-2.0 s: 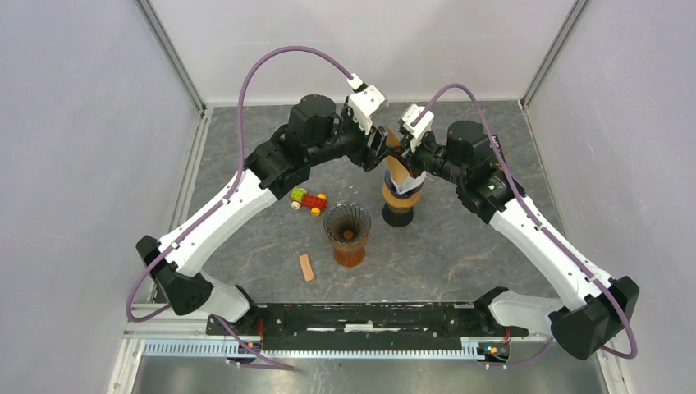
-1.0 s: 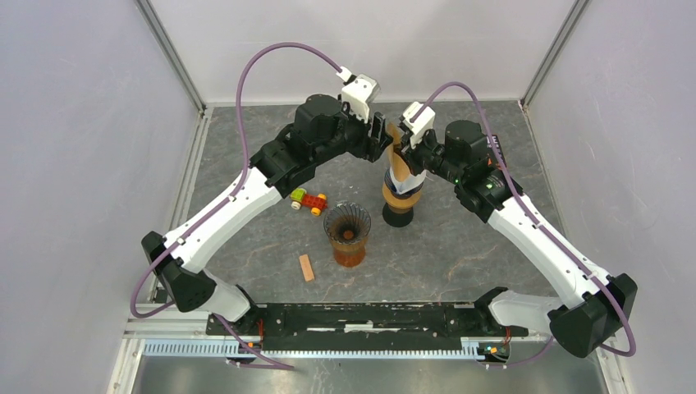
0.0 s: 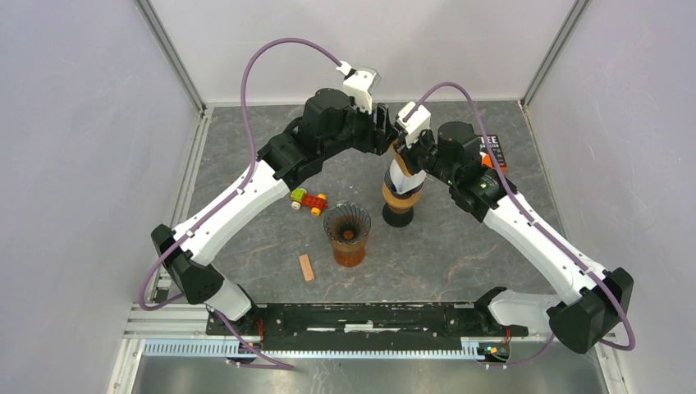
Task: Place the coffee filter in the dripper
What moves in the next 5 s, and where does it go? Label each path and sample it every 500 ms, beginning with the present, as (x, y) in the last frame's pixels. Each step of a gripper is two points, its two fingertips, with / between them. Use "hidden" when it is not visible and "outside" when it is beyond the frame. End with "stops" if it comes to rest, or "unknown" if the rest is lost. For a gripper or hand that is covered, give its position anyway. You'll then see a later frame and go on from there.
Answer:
brown paper coffee filter: (400, 156) (400, 156) (399, 155) (398, 154) (396, 153) (395, 152) (393, 158) (391, 165) (390, 171) stops
robot's left gripper: (377, 125)/(397, 133) (376, 128)/(397, 136) (375, 132)/(395, 140) (378, 129)/(398, 135) (376, 132)/(395, 137) (370, 125)/(391, 131) (372, 125)/(392, 137) (375, 122)/(393, 140) (380, 125)/(395, 148) (386, 140)/(393, 157) (385, 140)/(391, 157)

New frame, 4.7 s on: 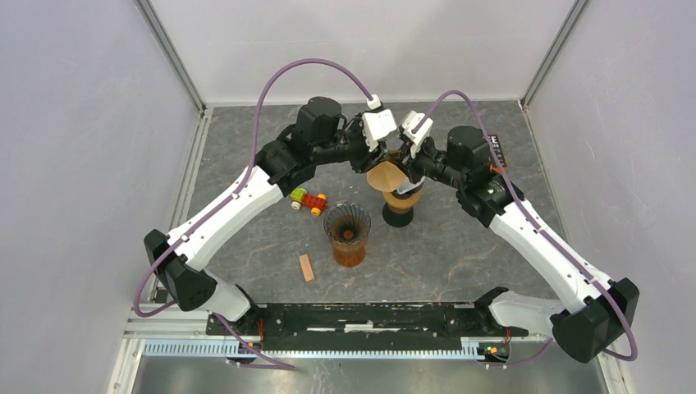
brown paper coffee filter: (386, 176) (387, 175) (389, 174) (389, 172) (390, 170) (393, 160) (391, 154) (387, 147) (380, 137) (380, 136) (384, 139)
robot's left gripper: (387, 141)/(392, 156) (386, 142)/(391, 156) (388, 146)/(390, 150) (385, 139)/(391, 153) (386, 141)/(392, 153) (374, 132)/(386, 144) (384, 142)/(384, 142) (378, 136)/(378, 136) (367, 127)/(367, 127) (371, 126)/(371, 126) (375, 134)/(375, 134)
robot's right gripper: (388, 156)/(388, 156) (391, 155)/(391, 155) (391, 154)/(391, 154) (391, 154)/(391, 154) (394, 151)/(394, 151) (396, 148)/(396, 148) (398, 140)/(399, 139) (388, 142)/(402, 132) (387, 138)/(401, 131) (384, 145)/(395, 141) (390, 149)/(392, 149)

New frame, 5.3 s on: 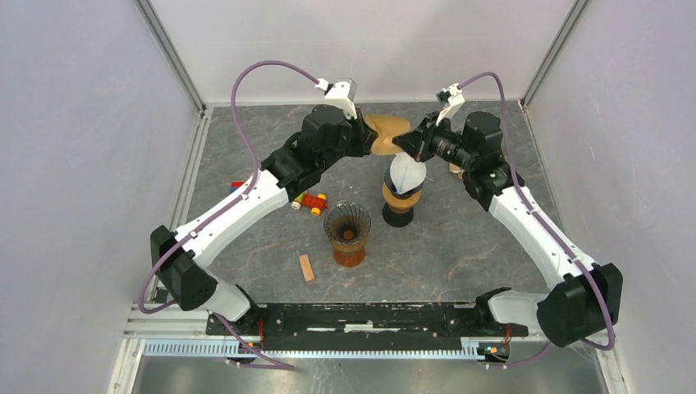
brown paper coffee filter: (386, 134) (384, 135) (384, 138) (382, 142) (382, 144) (381, 146) (380, 146) (378, 145) (377, 144) (376, 151) (370, 160)
robot's left gripper: (376, 133)/(376, 133) (362, 126)/(381, 131) (350, 120)/(374, 131) (349, 122)/(373, 134) (348, 124)/(370, 138) (348, 120)/(370, 134) (348, 124)/(368, 137) (355, 128)/(362, 133) (360, 131)/(360, 131) (358, 137)/(358, 137) (355, 144)/(355, 144)
robot's right gripper: (394, 139)/(394, 139) (393, 138)/(393, 138) (393, 140)/(393, 140) (392, 141)/(392, 141) (394, 142)/(394, 142) (394, 143)/(394, 143) (396, 142)/(396, 142) (397, 142)/(397, 142) (396, 142)/(396, 142) (390, 146)/(397, 140) (381, 152)/(389, 142)

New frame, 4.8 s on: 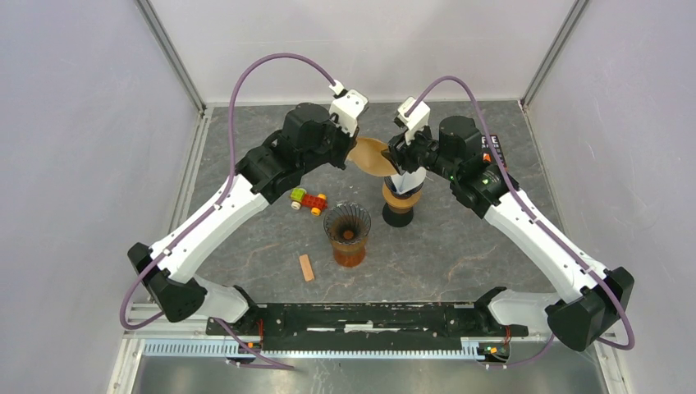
brown paper coffee filter: (372, 157) (367, 168) (356, 197) (343, 221) stops
robot's left gripper: (356, 142)/(356, 142) (353, 152)/(353, 152) (340, 180)/(340, 180) (329, 206)/(329, 206) (329, 204)/(329, 204) (330, 206)/(330, 206) (328, 205)/(330, 206) (327, 203)/(330, 206) (327, 200)/(336, 208) (327, 206)/(339, 218) (326, 208)/(339, 221)
robot's right gripper: (382, 151)/(394, 138) (372, 162)/(391, 138) (376, 193)/(381, 154) (382, 194)/(387, 154) (383, 201)/(385, 161) (380, 219)/(377, 179) (369, 247)/(358, 210) (364, 257)/(349, 224) (364, 256)/(350, 224) (361, 261)/(346, 230) (362, 260)/(347, 229)

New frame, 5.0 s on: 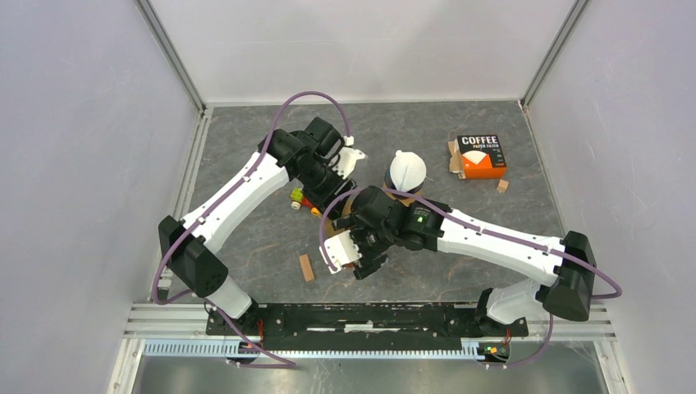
robot's left gripper: (326, 208)/(339, 221) (328, 214)/(340, 228) (329, 213)/(342, 227) (329, 213)/(343, 228) (328, 214)/(342, 230) (330, 208)/(344, 226) (323, 201)/(341, 224) (323, 197)/(341, 221) (321, 192)/(340, 217) (316, 202)/(335, 226) (319, 202)/(337, 226)

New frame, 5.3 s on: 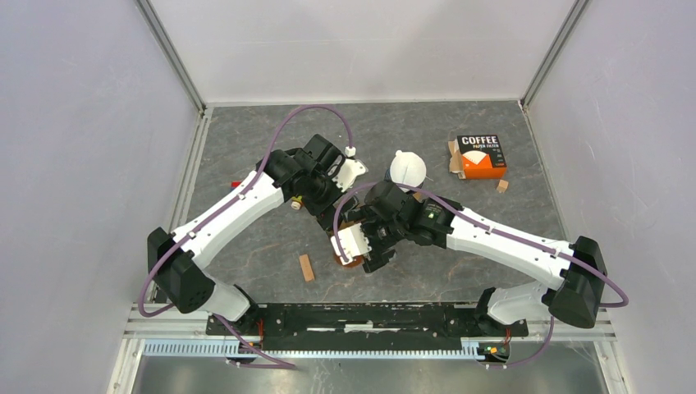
robot's left gripper: (318, 202)/(336, 226) (320, 193)/(339, 217) (321, 197)/(339, 222) (326, 196)/(344, 220) (335, 192)/(352, 216) (332, 200)/(349, 223) (330, 202)/(347, 226) (330, 200)/(346, 225) (330, 195)/(346, 220) (332, 194)/(347, 220) (330, 187)/(346, 214)
robot's right gripper: (369, 254)/(356, 222) (365, 247)/(352, 213) (366, 251)/(352, 219) (367, 254)/(353, 222) (366, 258)/(351, 225) (368, 266)/(353, 236) (369, 266)/(354, 236) (367, 262)/(351, 231) stops

